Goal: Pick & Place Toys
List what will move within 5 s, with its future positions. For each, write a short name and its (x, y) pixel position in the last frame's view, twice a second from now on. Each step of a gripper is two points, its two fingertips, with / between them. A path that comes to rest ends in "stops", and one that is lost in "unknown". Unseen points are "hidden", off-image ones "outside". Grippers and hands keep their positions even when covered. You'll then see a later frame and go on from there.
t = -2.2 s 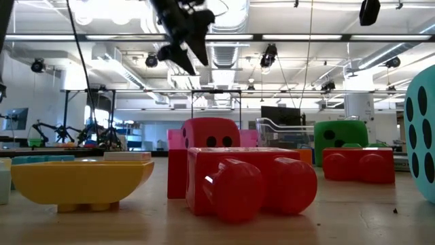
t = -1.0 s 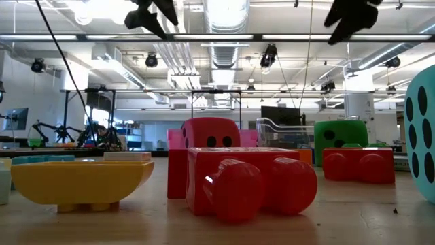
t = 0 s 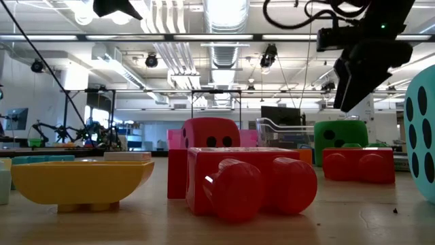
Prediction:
green foam die: (341, 144) (340, 143) (338, 143) (337, 143) (336, 142) (335, 141) (341, 126) (327, 88) (308, 61) (310, 67) (316, 101)
robot's right gripper: (343, 113)/(336, 110) (342, 125)/(338, 122) (341, 138)/(337, 132) (343, 149)/(335, 137) (339, 146)/(336, 140) (335, 135)/(333, 132) (341, 111)/(341, 111) (328, 69)/(330, 72) (310, 45)/(311, 47) (311, 56)/(313, 57) (310, 92)/(312, 92)

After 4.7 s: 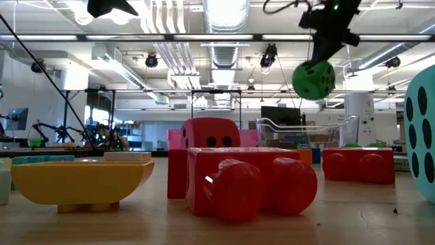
green foam die: (313, 80) (318, 115) (324, 131) (327, 138) stops
robot's right gripper: (312, 70)/(314, 70) (313, 105)/(315, 105) (317, 122)/(319, 122) (319, 130)/(320, 129) (317, 129)/(321, 127) (319, 123)/(329, 118) (328, 89)/(342, 94) (342, 79)/(352, 87) (343, 93)/(349, 100) (334, 94)/(345, 108) (316, 119)/(329, 127)

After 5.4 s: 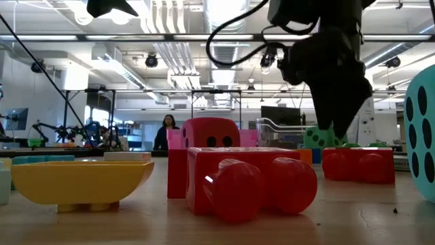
green building block: (365, 158) (365, 158) (365, 158) (365, 158) (365, 158) (365, 158) (365, 158) (366, 157) (363, 156) (348, 139) (325, 115)
robot's right gripper: (322, 129)/(337, 136) (324, 121)/(342, 127) (336, 140)/(354, 143) (339, 157)/(361, 163) (342, 163)/(365, 167) (335, 159)/(355, 165) (339, 162)/(360, 169) (337, 167)/(354, 172) (339, 167)/(347, 170) (328, 152)/(336, 155) (300, 120)/(309, 125)

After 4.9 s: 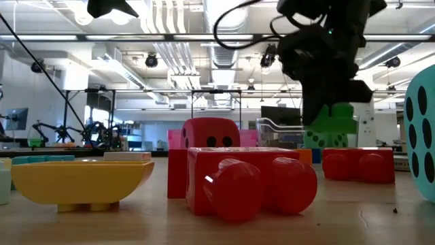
green building block: (331, 119) (290, 88) (256, 92) (223, 96) (203, 99) hidden hidden hidden hidden hidden hidden
robot's right gripper: (305, 125)/(313, 129) (268, 91)/(278, 98) (234, 79)/(245, 86) (196, 87)/(205, 93) (205, 116)/(214, 118) (216, 129)/(226, 130) (215, 142)/(224, 143) (219, 151)/(229, 152) (218, 156)/(228, 157) (216, 156)/(228, 157) (207, 151)/(234, 155)

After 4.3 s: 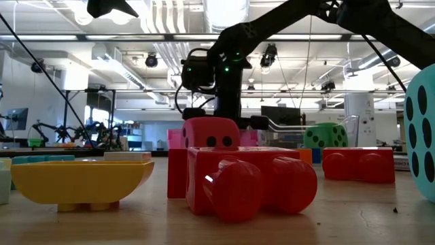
robot's left gripper: (140, 17)/outside (140, 17)/outside (140, 17)/outside (140, 17)/outside (140, 17)/outside (140, 17)/outside (140, 53)/(151, 44) (133, 99)/(140, 95) (136, 127)/(139, 126) (131, 138)/(130, 137) (126, 142)/(121, 142)
robot's right gripper: (218, 156)/(228, 158) (210, 154)/(234, 157) (209, 130)/(238, 133) (222, 83)/(250, 84) (250, 52)/(266, 56) (296, 30)/(298, 49) (288, 17)/(297, 46) (290, 19)/(296, 48) (291, 16)/(296, 45) (294, 12)/(299, 43) (294, 12)/(299, 43)

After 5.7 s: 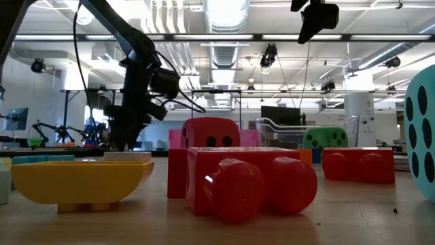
flat white box: (127, 157) (128, 157) (130, 152) (124, 146) (119, 131) (104, 97) (67, 63) (29, 29) (27, 1) hidden hidden
robot's left gripper: (130, 150)/(120, 152) (132, 154)/(122, 159) (136, 159)/(122, 164) (127, 162)/(125, 162) (120, 148)/(119, 148) (107, 104)/(108, 103) (61, 67)/(62, 64) (25, 51)/(25, 47) outside outside outside
robot's right gripper: (293, 12)/(300, 43) (295, 9)/(301, 42) (295, 9)/(301, 41) (295, 9)/(301, 41) (295, 9)/(301, 41) (288, 5)/(296, 39) stops

